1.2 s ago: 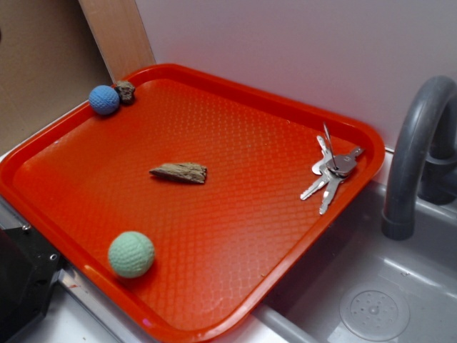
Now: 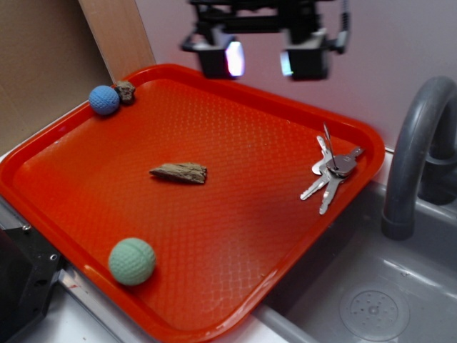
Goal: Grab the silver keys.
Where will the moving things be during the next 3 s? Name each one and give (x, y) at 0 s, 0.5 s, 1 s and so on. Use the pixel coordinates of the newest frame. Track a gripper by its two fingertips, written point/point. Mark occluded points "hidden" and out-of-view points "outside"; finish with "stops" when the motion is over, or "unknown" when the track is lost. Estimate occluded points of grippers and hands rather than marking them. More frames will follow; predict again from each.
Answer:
silver keys: (333, 170) (333, 170) (333, 170) (331, 171) (330, 172) (257, 115) (137, 19)
robot's right gripper: (236, 70)/(301, 67) (292, 93)/(357, 76) (313, 131)/(376, 122) (330, 144)/(376, 142) (335, 144)/(353, 144) (299, 91)/(314, 92) outside

